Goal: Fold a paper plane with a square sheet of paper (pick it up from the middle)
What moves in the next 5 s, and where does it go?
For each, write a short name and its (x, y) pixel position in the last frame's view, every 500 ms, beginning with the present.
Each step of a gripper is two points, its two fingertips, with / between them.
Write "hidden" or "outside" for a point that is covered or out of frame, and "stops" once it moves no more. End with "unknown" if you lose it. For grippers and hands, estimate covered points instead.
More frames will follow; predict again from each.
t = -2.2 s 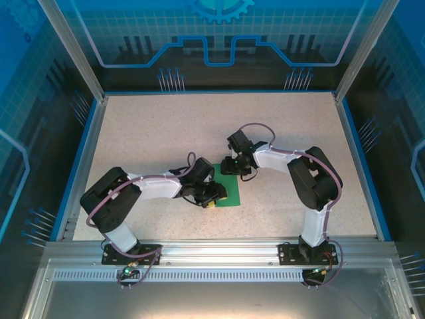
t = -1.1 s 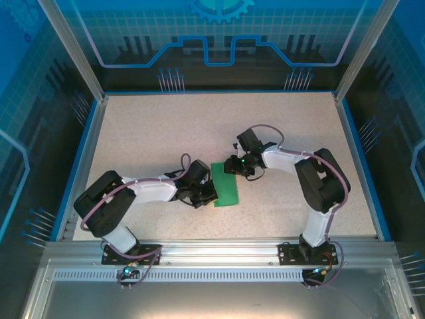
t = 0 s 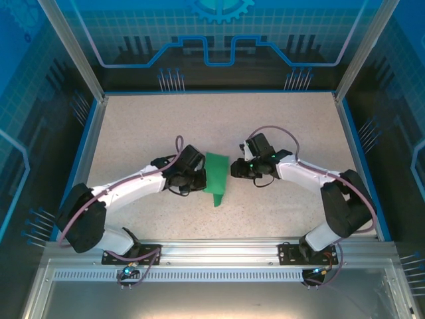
green paper sheet: (216, 177) (206, 175) (199, 176) (199, 179) stops
robot's left gripper: (202, 185)/(203, 185) (206, 163)/(206, 163) (203, 190)/(203, 190) (191, 193)/(191, 193) (190, 194)/(193, 193) (198, 190)/(204, 188) (198, 188)/(205, 184) (201, 187)/(201, 187) stops
robot's right gripper: (232, 173)/(238, 173) (237, 167)/(244, 168) (234, 170)/(240, 171) (210, 173)/(215, 173) (204, 177)/(207, 177) (204, 178)/(207, 179) (207, 174)/(213, 175) (207, 179)/(212, 180) (206, 183)/(210, 183) stops

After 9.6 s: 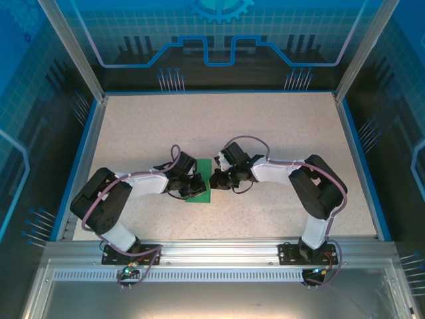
robot's right gripper: (210, 187)/(211, 187) (211, 189)/(212, 189) (211, 197)/(211, 197) (212, 199)/(212, 199) (209, 199)/(209, 200) (211, 201)/(212, 201) (210, 198)/(210, 198) (211, 200)/(211, 200) (211, 200)/(212, 200) (211, 197)/(212, 197) (206, 194)/(208, 194)

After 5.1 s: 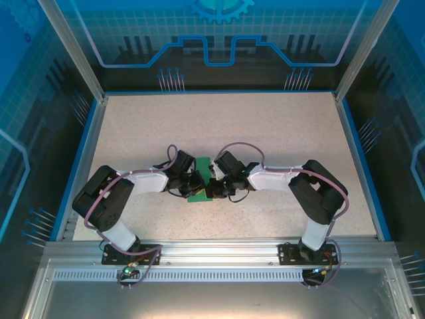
robot's left gripper: (203, 189)/(204, 188) (203, 189)/(204, 188) (204, 189)/(205, 188) (204, 189)/(205, 188) (204, 188)/(205, 187) (201, 185)/(203, 184) (187, 176)/(190, 175) (201, 180)/(203, 179) (200, 187)/(202, 186) (193, 182)/(194, 181) (192, 181)/(193, 180)
robot's right gripper: (207, 196)/(208, 196) (210, 198)/(211, 198) (215, 198)/(216, 198) (210, 196)/(211, 196) stops

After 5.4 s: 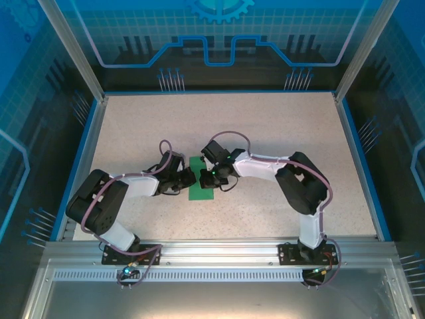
green paper sheet: (201, 178) (201, 177) (202, 177) (202, 177) (201, 177) (201, 177) (201, 177) (203, 177) (200, 172) (197, 167) (187, 161)
robot's left gripper: (193, 180)/(194, 180) (193, 179)/(194, 179) (193, 180)/(194, 179) (193, 180)/(194, 179) (192, 179)/(197, 176) (192, 182)/(199, 177) (193, 186)/(203, 180) (197, 183)/(205, 178) (202, 177)/(202, 177) (195, 161)/(196, 160) (193, 158)/(194, 158)
robot's right gripper: (203, 187)/(203, 187) (203, 190)/(203, 190) (206, 193)/(207, 193) (215, 199)/(215, 199) (216, 181)/(218, 180) (205, 178)/(208, 177) (208, 176)/(210, 176) (210, 179)/(212, 179) (213, 175)/(218, 176) (239, 160)/(256, 163) (256, 161)/(276, 166)

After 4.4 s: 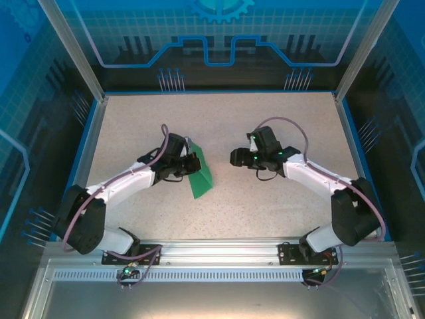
green paper sheet: (199, 169) (189, 162) (191, 168) (205, 170) (213, 171) (215, 172) stops
robot's left gripper: (198, 166)/(199, 166) (191, 155)/(192, 155) (200, 172)/(203, 173) (209, 180)/(217, 182) (214, 176)/(229, 179) (200, 170)/(219, 169) (192, 176)/(210, 171) (194, 174)/(211, 168) (201, 173)/(216, 167) (208, 176)/(218, 172) (210, 175)/(218, 172)
robot's right gripper: (233, 159)/(247, 161) (254, 160)/(275, 165) (257, 164)/(277, 170) (257, 166)/(276, 174) (252, 167)/(270, 175) (226, 173)/(243, 179) (220, 184)/(232, 189) (223, 188)/(228, 191) (227, 190)/(228, 190) (226, 184)/(227, 184) (226, 186)/(226, 186)

